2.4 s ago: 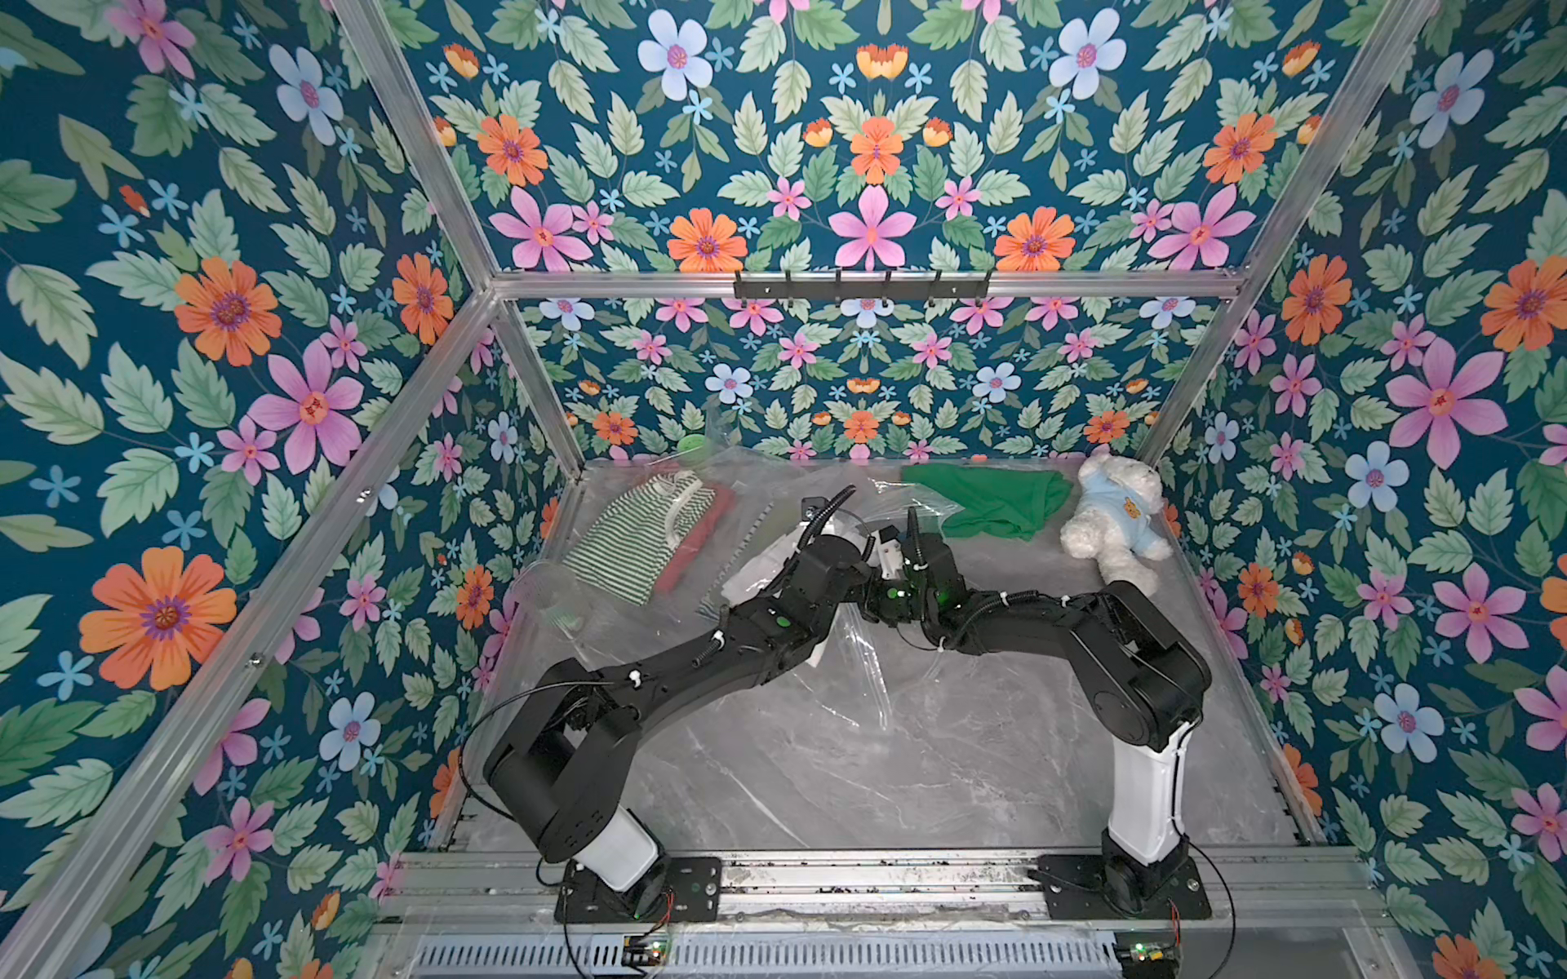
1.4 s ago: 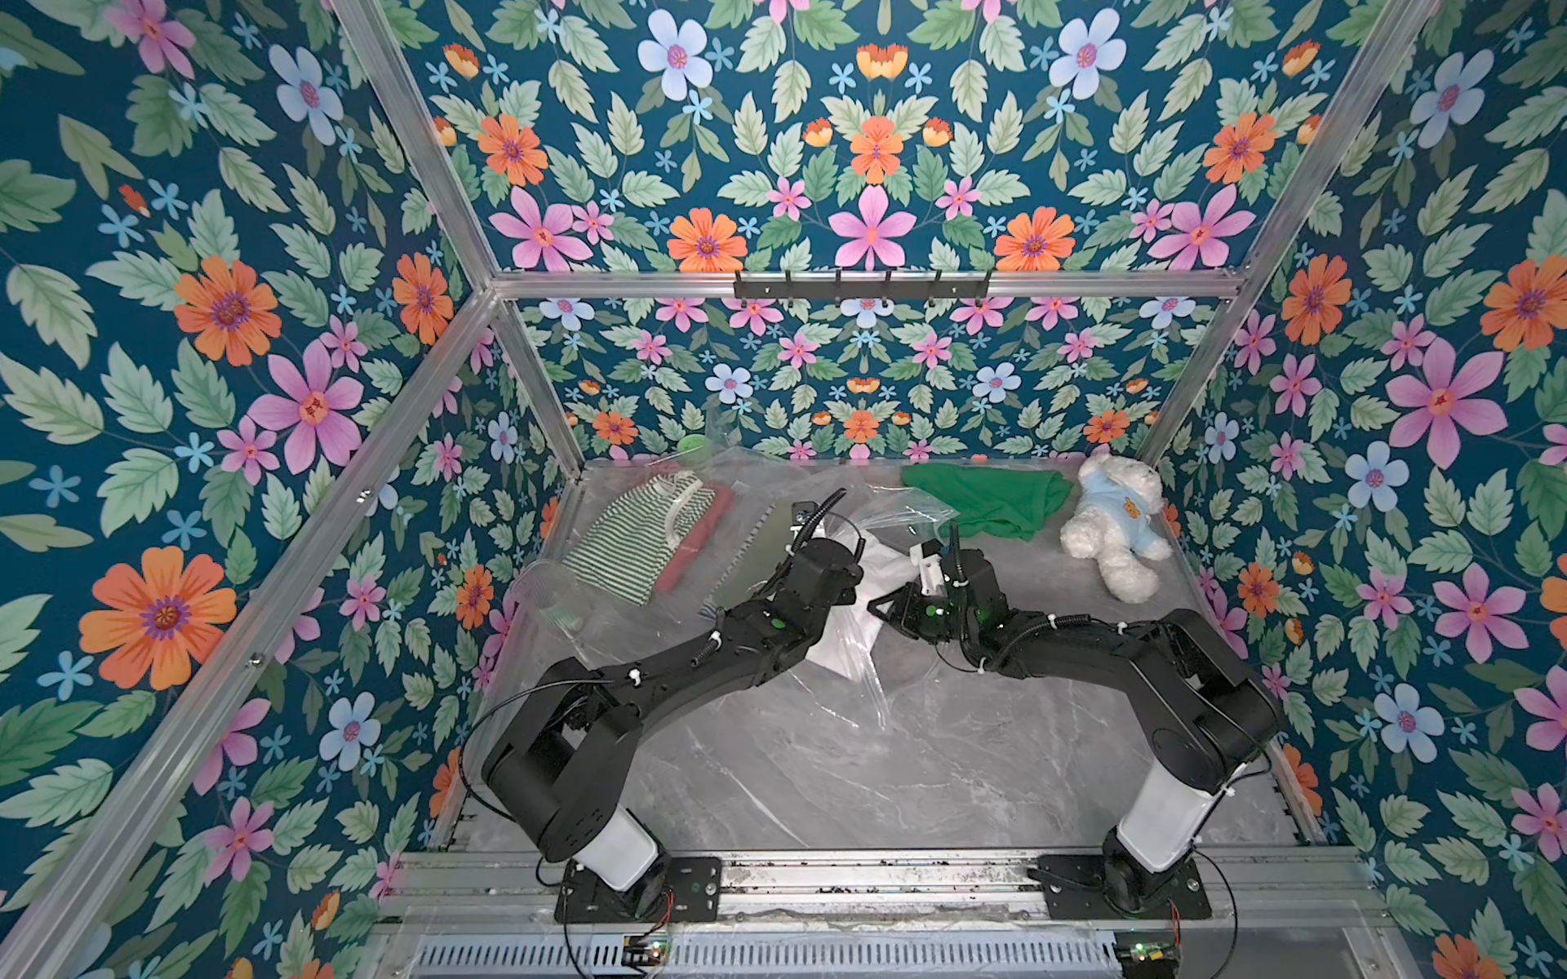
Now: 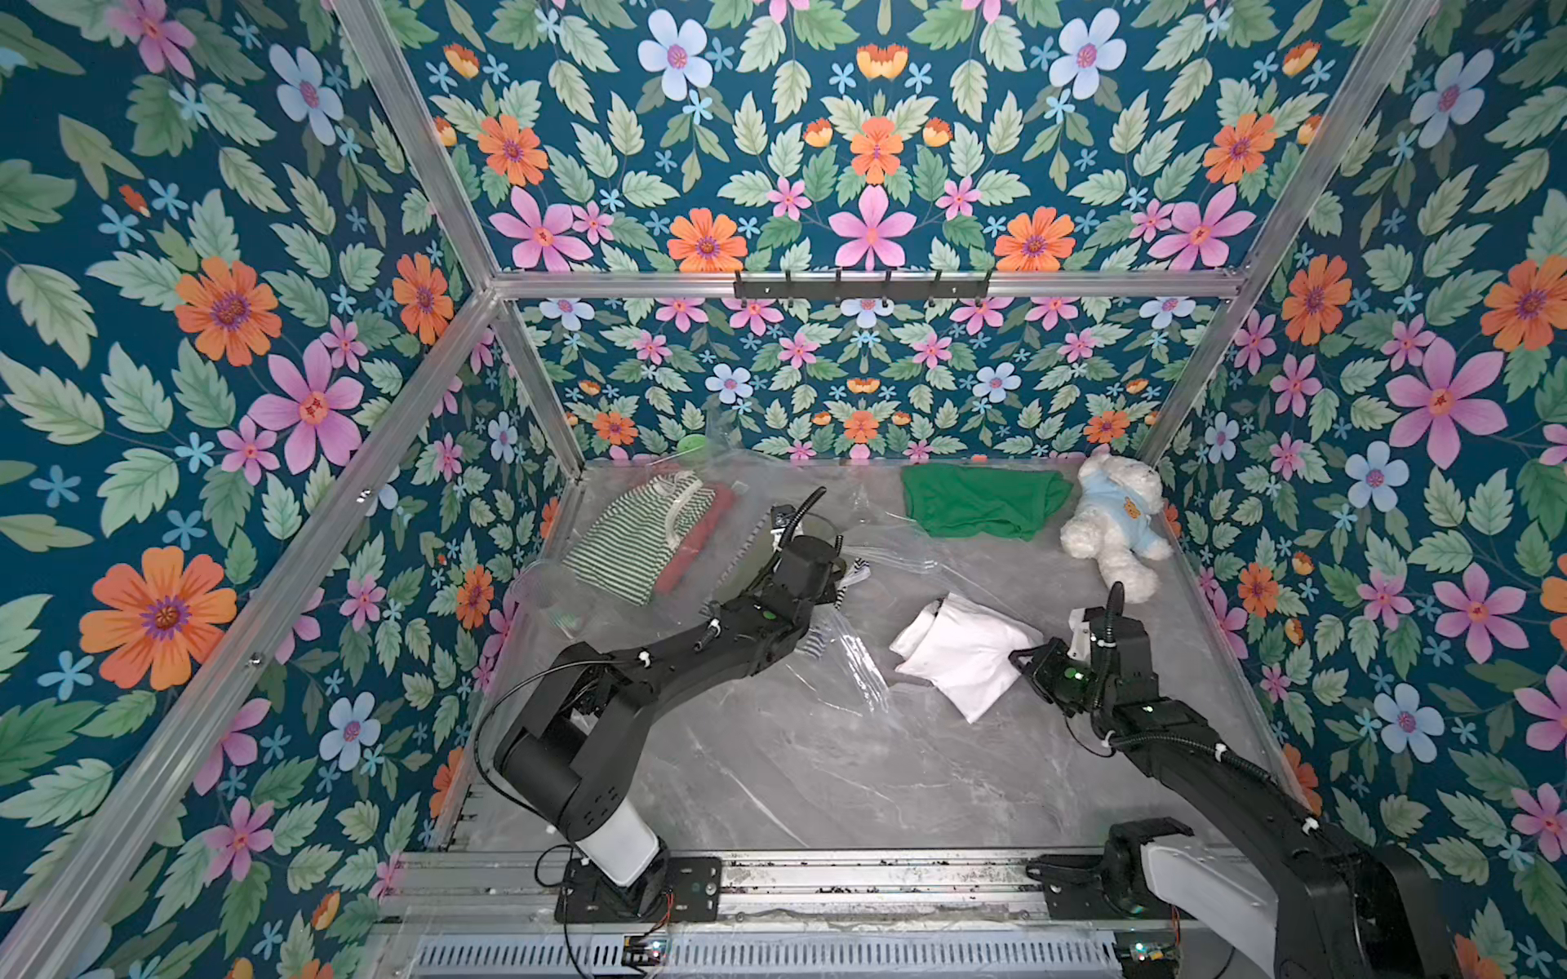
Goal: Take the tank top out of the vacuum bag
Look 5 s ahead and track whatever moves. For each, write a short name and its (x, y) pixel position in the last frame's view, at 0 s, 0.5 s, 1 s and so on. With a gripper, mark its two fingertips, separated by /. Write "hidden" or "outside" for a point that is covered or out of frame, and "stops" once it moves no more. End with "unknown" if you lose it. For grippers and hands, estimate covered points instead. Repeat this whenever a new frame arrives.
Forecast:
white folded garment: (965, 653) (992, 671) (1038, 666) (1036, 669) (1037, 669) (1019, 637) (986, 594) (976, 578) stops
robot's left gripper: (805, 560)/(806, 560) (779, 562)/(781, 561) (769, 562)/(771, 561) (776, 562)/(777, 562) (775, 558)/(776, 557) (747, 545)/(749, 544) (722, 543)/(724, 542) (731, 548)/(732, 548) (735, 550)/(737, 549) (740, 552)/(741, 552) (768, 554)/(769, 553)
robot's right gripper: (1010, 656)/(1012, 659) (1035, 679)/(1037, 682) (1061, 681)/(1064, 685) (1042, 667)/(1065, 706) (1037, 701)/(1048, 730) (1027, 678)/(1028, 681) (974, 621)/(976, 623) (996, 616)/(1010, 649) (983, 616)/(989, 632) (978, 603)/(982, 616) (995, 574)/(1014, 600)

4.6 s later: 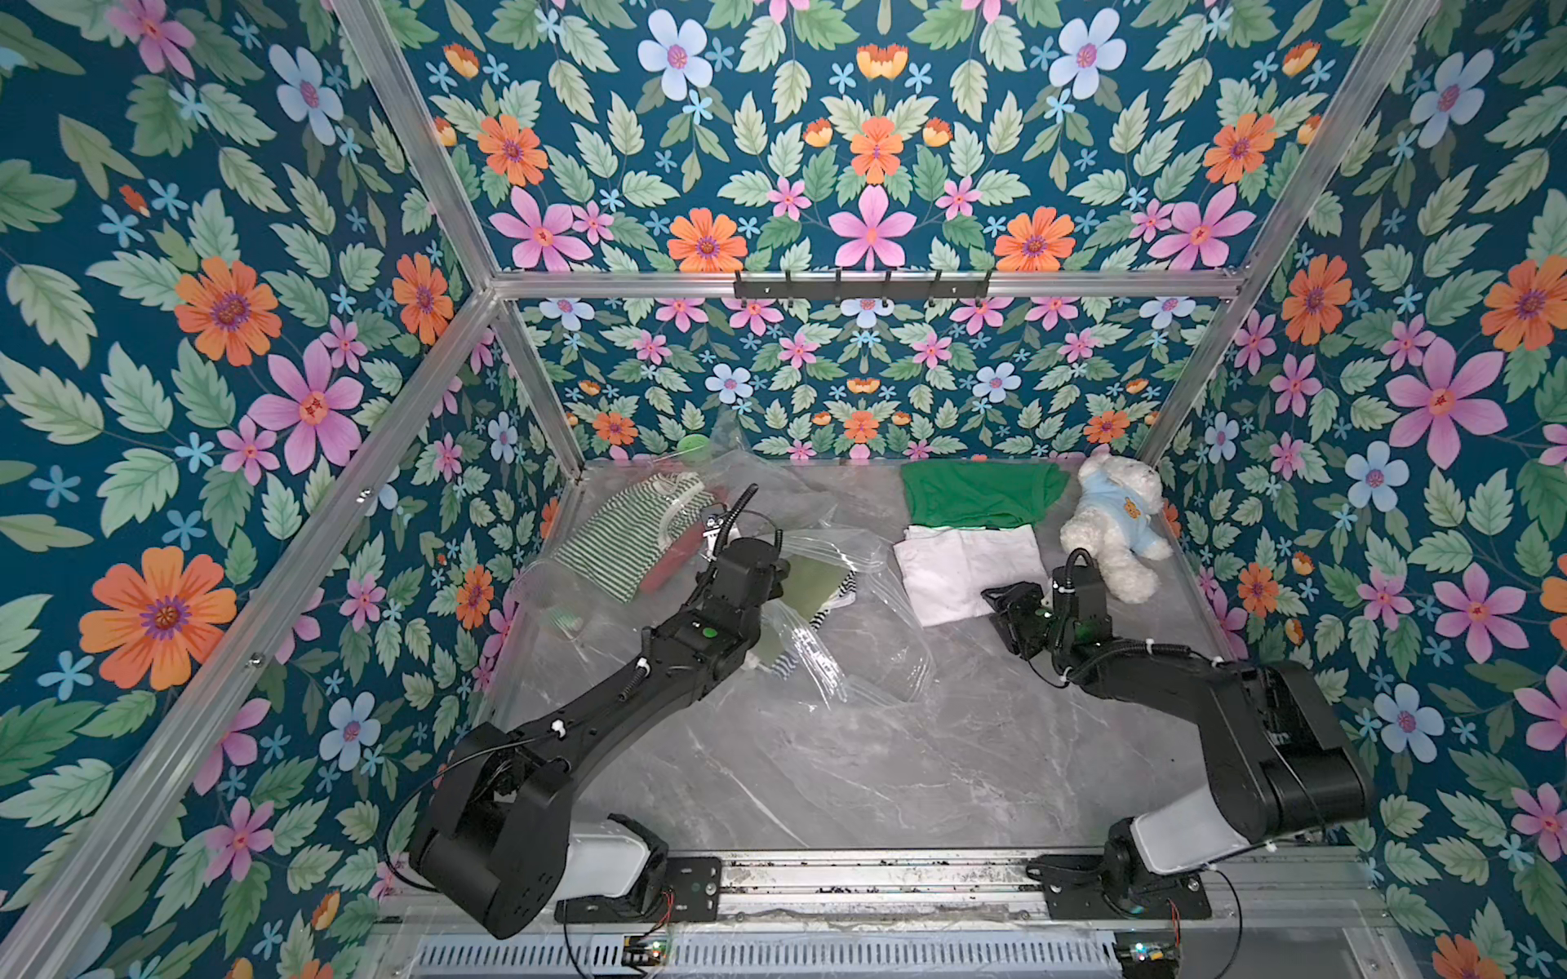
robot's left gripper: (742, 552)/(743, 552) (778, 554)/(780, 553) stops
robot's right gripper: (983, 593)/(991, 616) (983, 574)/(1004, 596) (871, 597)/(888, 606) (813, 594)/(825, 604) (807, 589)/(826, 607) (807, 587)/(820, 602) (809, 586)/(824, 603) (800, 584)/(814, 602) (793, 575)/(807, 594) (785, 569)/(795, 587) (786, 568)/(792, 579)

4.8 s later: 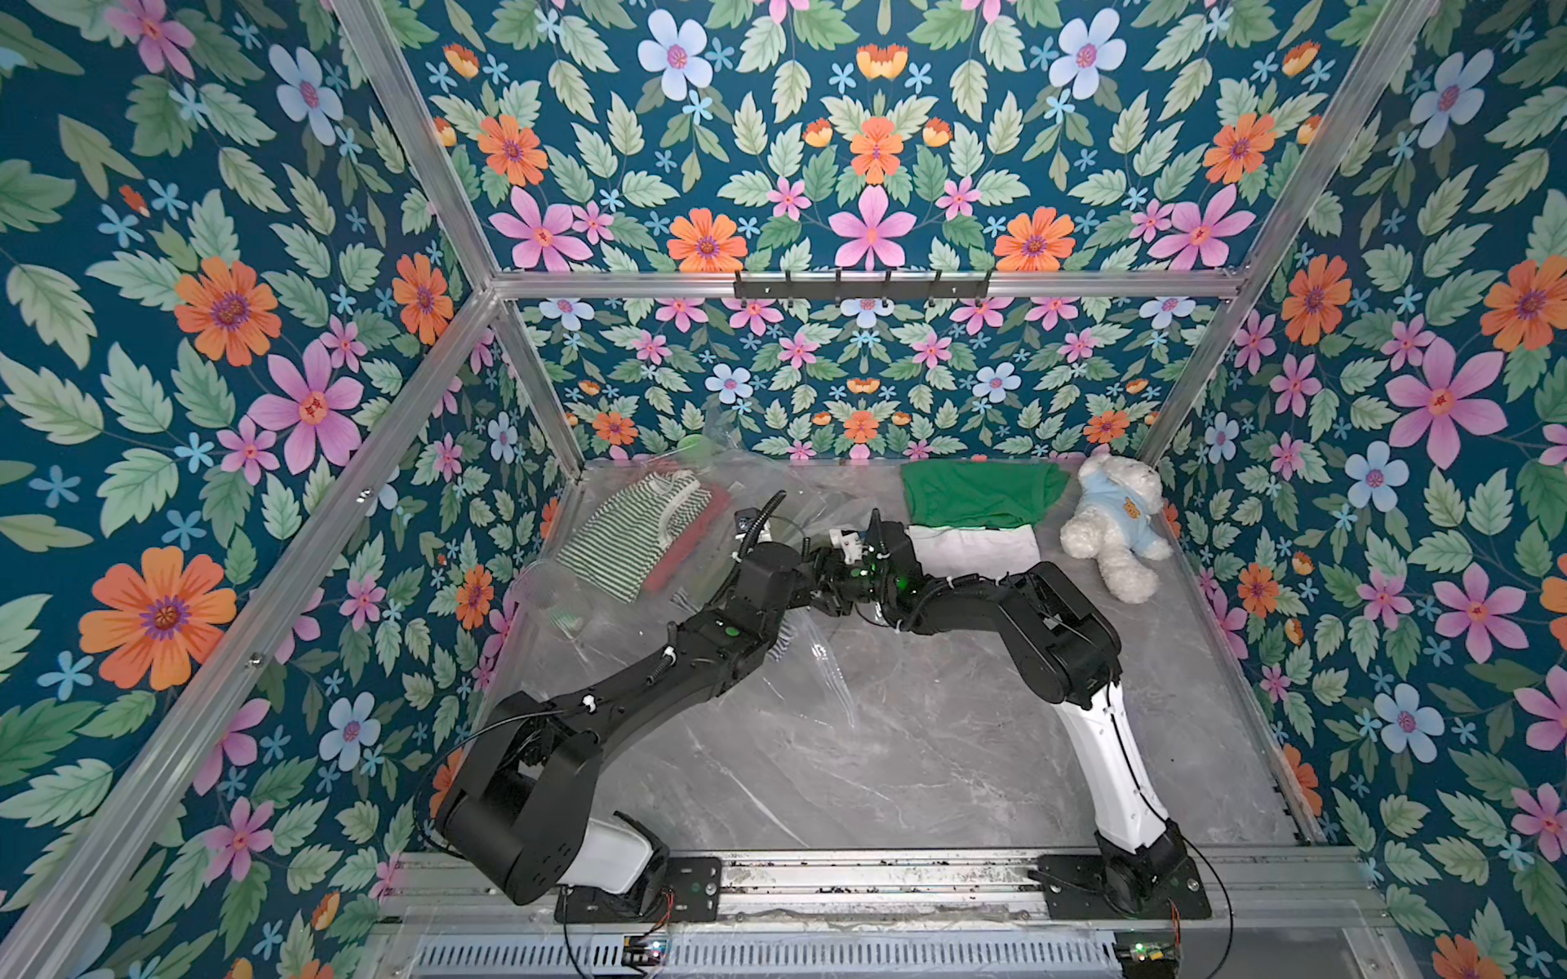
olive folded garment: (783, 573) (781, 570) (779, 570) (783, 573) (793, 582) (820, 607) (855, 623) (891, 636) (957, 673) (995, 694) (1003, 698)
robot's right gripper: (785, 568)/(796, 588) (784, 564)/(786, 568) (779, 567)/(795, 591) (783, 567)/(785, 571) (798, 580)/(800, 584) (828, 611)/(831, 615) (866, 630)/(870, 633) (920, 647)/(924, 651) (999, 684)/(1003, 689) (1027, 717)/(1031, 724) (1013, 711)/(1048, 758)

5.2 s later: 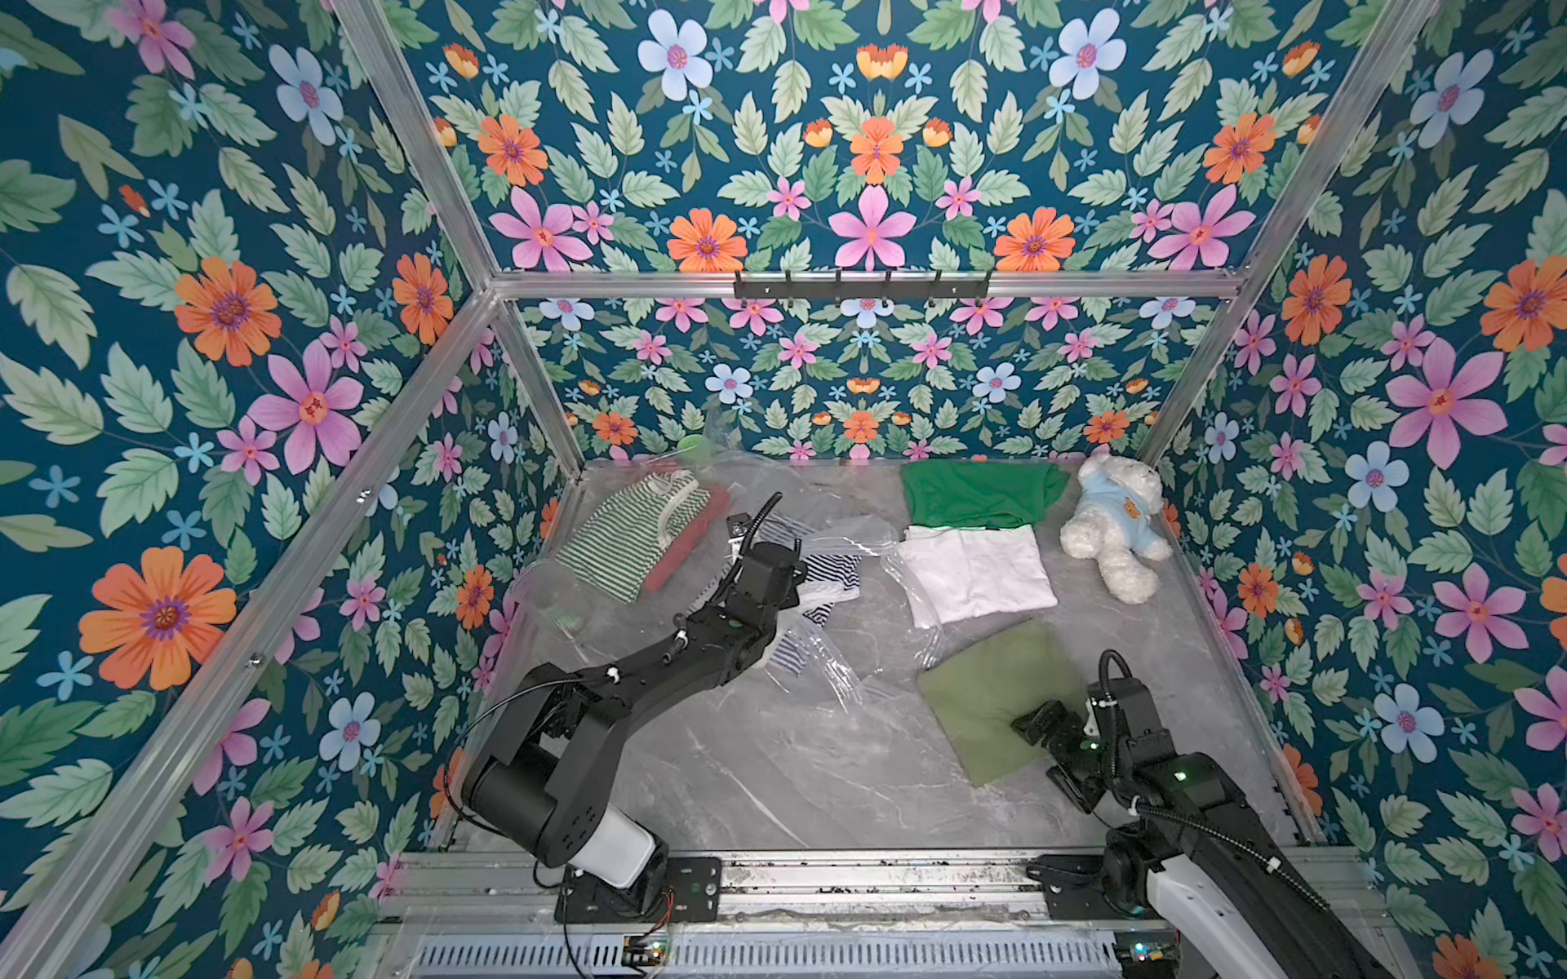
olive folded garment: (1004, 698) (988, 684) (989, 683) (989, 683) (994, 685) (1001, 684) (1008, 683) (1006, 673) (1002, 663) stops
robot's right gripper: (1011, 728)/(1045, 773) (981, 742)/(993, 754) (973, 698)/(1006, 728) (989, 689)/(1022, 713) (982, 640)/(1000, 655) (1019, 620)/(1037, 644) (970, 641)/(1011, 656) (952, 683)/(990, 677) (961, 680)/(968, 679) (924, 644)/(938, 644) (995, 651)/(1030, 667)

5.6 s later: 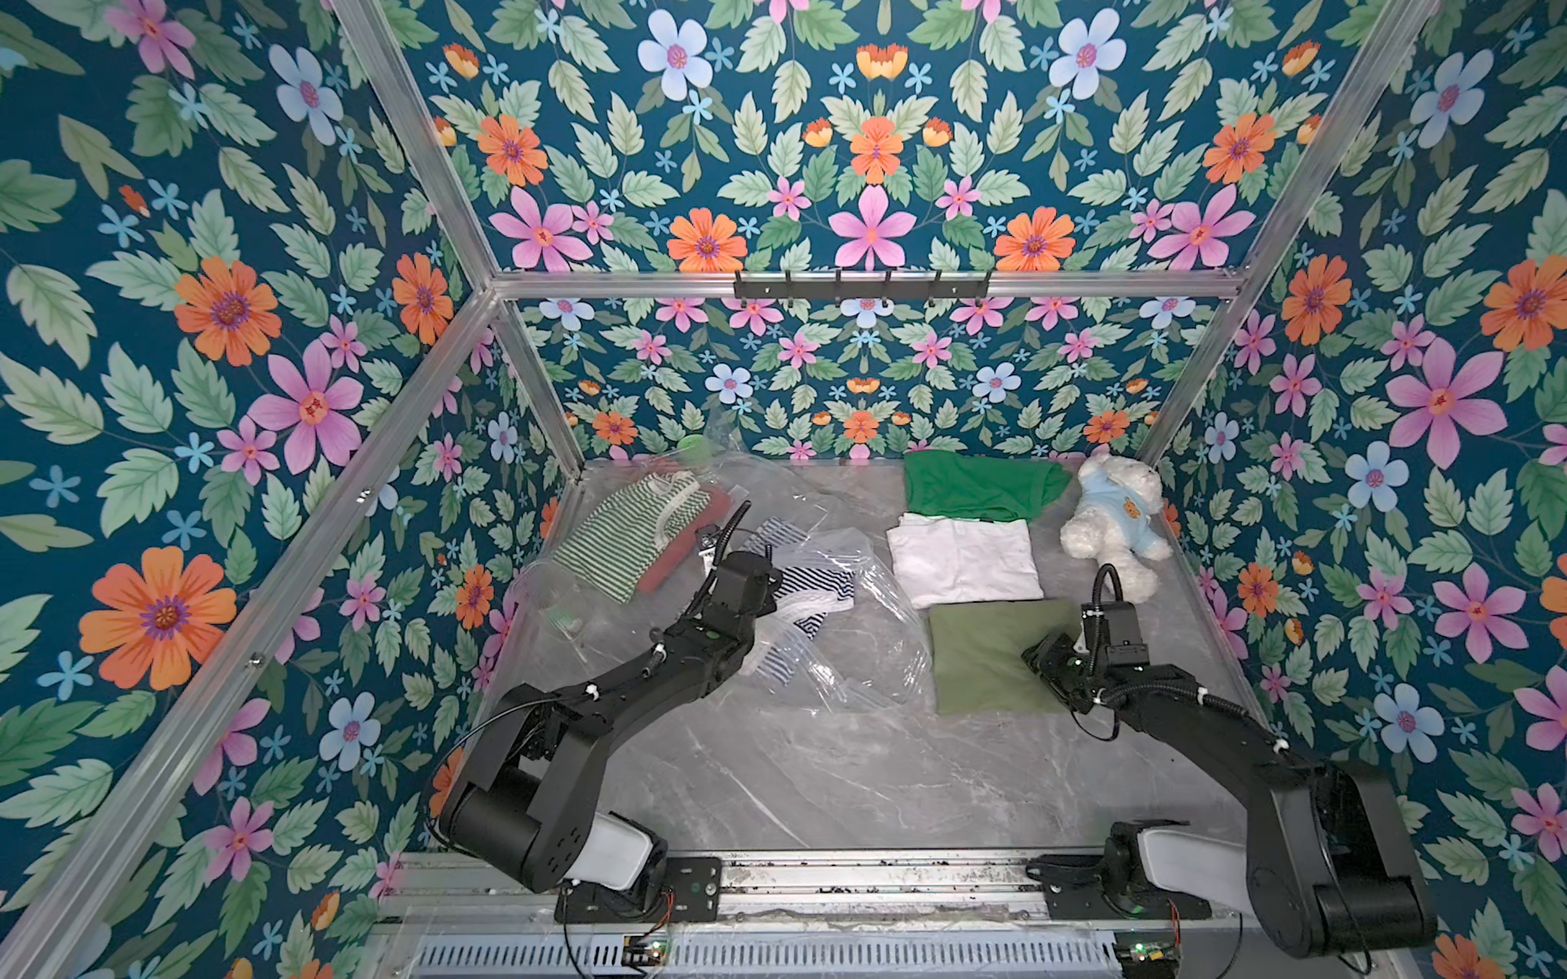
navy and white striped tank top: (786, 600) (786, 601) (785, 602) (784, 602) (786, 606) (802, 621) (816, 635) (818, 637) (816, 643) stops
robot's left gripper: (738, 576)/(739, 576) (747, 572)/(748, 572) (757, 572)/(758, 571) (758, 575)/(760, 574) stops
robot's right gripper: (1023, 656)/(1045, 678) (964, 602)/(993, 619) (837, 609)/(870, 609) (822, 604)/(856, 612) (825, 605)/(826, 605) (850, 617)/(852, 618) (843, 654)/(864, 656) (843, 611)/(880, 606) (881, 636)/(902, 634) (856, 685)/(880, 678) (863, 648)/(896, 652)

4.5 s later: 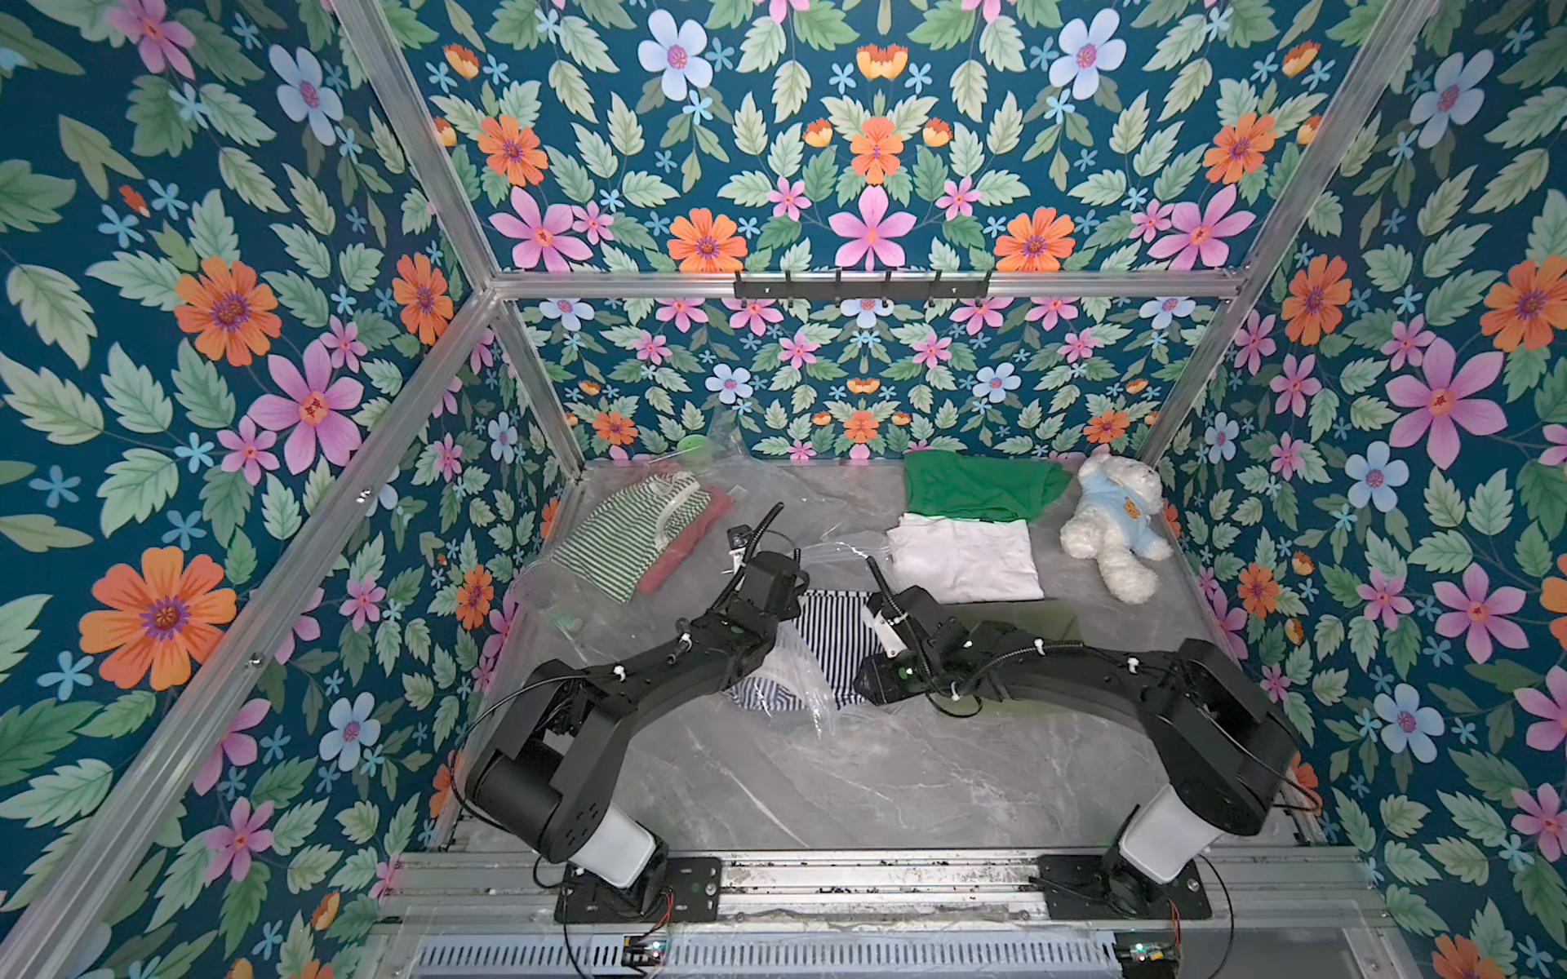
robot's right gripper: (856, 685)/(880, 678) (863, 648)/(896, 652) (858, 641)/(859, 641) (842, 632)/(844, 632) (865, 643)/(898, 648) (862, 653)/(883, 661) (859, 655)/(873, 662) (848, 634)/(849, 635) (841, 646)/(862, 658) (834, 639)/(835, 640) (813, 635)/(833, 645)

